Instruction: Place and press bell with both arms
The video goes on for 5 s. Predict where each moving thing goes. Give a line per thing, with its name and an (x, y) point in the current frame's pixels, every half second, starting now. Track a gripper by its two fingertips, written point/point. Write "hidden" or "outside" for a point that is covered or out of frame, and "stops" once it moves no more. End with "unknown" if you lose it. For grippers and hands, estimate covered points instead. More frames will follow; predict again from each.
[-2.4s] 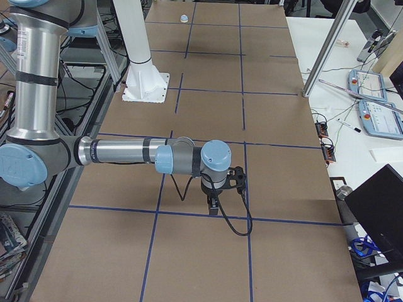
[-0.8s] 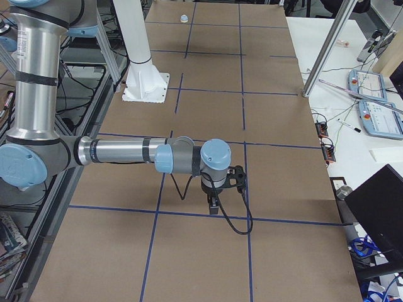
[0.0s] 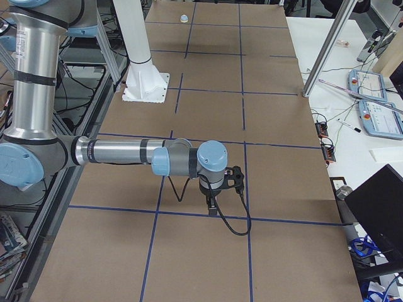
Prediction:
small blue and white bell: (184, 19) (184, 19) (184, 19) (184, 19) (184, 19) (184, 19) (185, 19) (186, 21) (195, 29) (209, 43) (217, 57)
robot's left gripper: (217, 2)/(216, 6) (206, 9)/(204, 13) (194, 14)/(190, 19) (189, 17)/(185, 21) (187, 18)/(183, 22) (187, 19)/(183, 24) (187, 20)/(183, 24) (189, 23)/(185, 25) (197, 26)/(194, 28) (212, 41)/(210, 43) (223, 60)/(222, 64)

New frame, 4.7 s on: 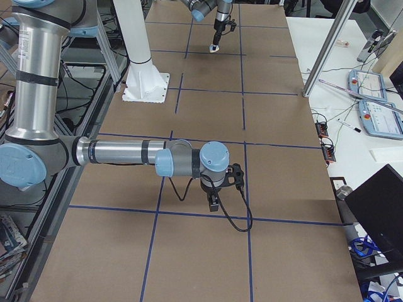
small blue and white bell: (214, 48) (219, 63) (224, 77) (228, 88) (229, 90) stops
robot's left gripper: (216, 49)/(215, 52) (228, 68)/(228, 73) (230, 80)/(230, 87) (231, 86)/(231, 93) (235, 84)/(234, 93) (245, 71)/(245, 79) (245, 48)/(245, 54) (240, 25)/(239, 30) (236, 20)/(235, 25) stops
robot's right gripper: (208, 185)/(212, 206) (208, 185)/(211, 207) (207, 185)/(211, 206) (207, 184)/(211, 206) (207, 184)/(211, 205) (219, 164)/(222, 183) (235, 116)/(234, 132) (234, 84)/(231, 95) (235, 82)/(235, 82) (234, 85)/(234, 85) (233, 87)/(233, 87)

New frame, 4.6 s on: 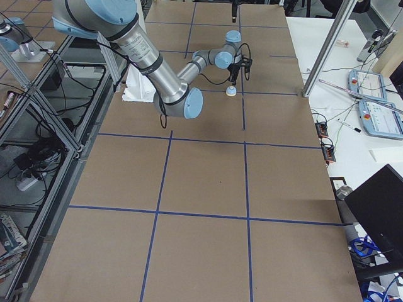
robot's left gripper: (235, 20)/(234, 24) (235, 19)/(234, 24) (235, 19)/(234, 23) (235, 19)/(234, 24) (232, 19)/(231, 23) (232, 9)/(228, 14) outside/(228, 1) outside/(221, 0) outside/(219, 0) stops
robot's right gripper: (234, 85)/(234, 85) (233, 88)/(233, 88) (232, 89)/(232, 89) (232, 87)/(232, 87) (228, 106)/(228, 106) (230, 144)/(229, 149) (219, 175)/(221, 195) (210, 178)/(212, 199) (206, 179)/(208, 200) stops

